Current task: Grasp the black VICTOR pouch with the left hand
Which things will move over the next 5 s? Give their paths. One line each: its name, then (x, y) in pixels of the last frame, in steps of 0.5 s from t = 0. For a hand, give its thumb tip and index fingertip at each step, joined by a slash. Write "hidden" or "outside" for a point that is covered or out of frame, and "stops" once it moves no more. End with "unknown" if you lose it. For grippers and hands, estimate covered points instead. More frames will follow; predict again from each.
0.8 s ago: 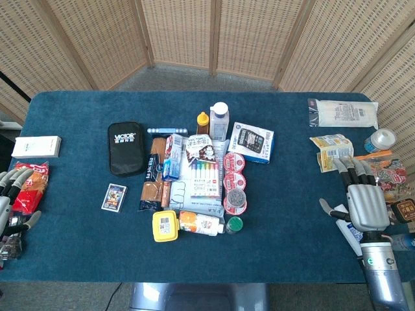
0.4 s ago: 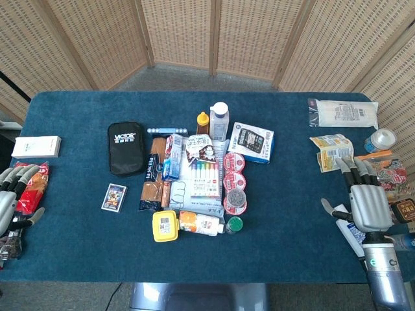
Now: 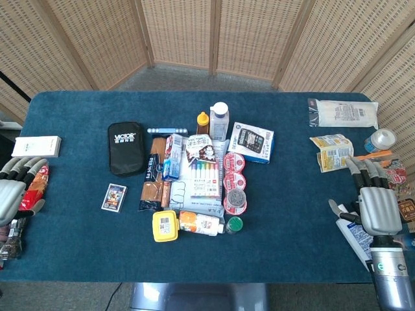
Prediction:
left hand: (43, 201)/(47, 161) (52, 191)/(63, 150) (72, 180)/(88, 142) (89, 171)/(110, 139) (102, 170)/(123, 140) (110, 174)/(133, 142) (116, 177)/(138, 143) (118, 177)/(137, 142) (120, 177)/(138, 140) (123, 176)/(139, 142) (124, 170)/(135, 141)
right hand: (330, 201)/(348, 160) (334, 200)/(352, 159) (341, 200)/(361, 159) (353, 200)/(376, 159) (357, 202)/(382, 161) (359, 203)/(384, 163) (359, 204)/(384, 163) (358, 204)/(383, 164) (362, 204)/(388, 165) (366, 204)/(393, 166) (366, 204)/(396, 165)

